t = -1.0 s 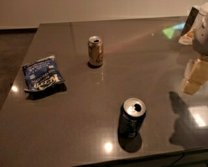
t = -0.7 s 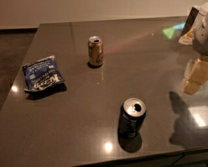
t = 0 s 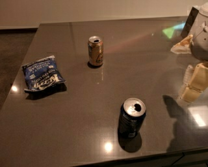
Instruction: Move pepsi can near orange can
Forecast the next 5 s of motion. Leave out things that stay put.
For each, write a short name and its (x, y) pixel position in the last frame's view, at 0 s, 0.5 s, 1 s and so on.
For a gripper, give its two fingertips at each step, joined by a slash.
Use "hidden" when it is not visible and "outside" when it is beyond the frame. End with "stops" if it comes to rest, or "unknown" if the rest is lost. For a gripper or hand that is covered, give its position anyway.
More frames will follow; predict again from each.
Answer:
dark blue pepsi can: (132, 118) (132, 118) (132, 118) (132, 118) (132, 118) (132, 118) (132, 118) (131, 114) (130, 110) (126, 91) (119, 74)
robot gripper: (171, 50)/(181, 103) (164, 61)/(178, 120) (154, 74)/(170, 138) (146, 79)/(161, 144) (138, 83)/(153, 148) (132, 86)/(146, 150) (126, 92)/(137, 146) (125, 92)/(132, 133) (124, 92)/(127, 120) (120, 75)/(121, 98) (115, 60)/(113, 79)

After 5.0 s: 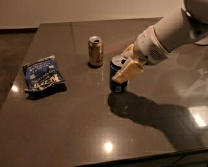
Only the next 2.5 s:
dark blue pepsi can: (119, 74) (115, 67) (110, 59) (108, 58) stops
robot gripper: (115, 60)/(113, 79) (111, 53)/(108, 70) (107, 47)/(103, 62) (105, 46)/(101, 61) stops

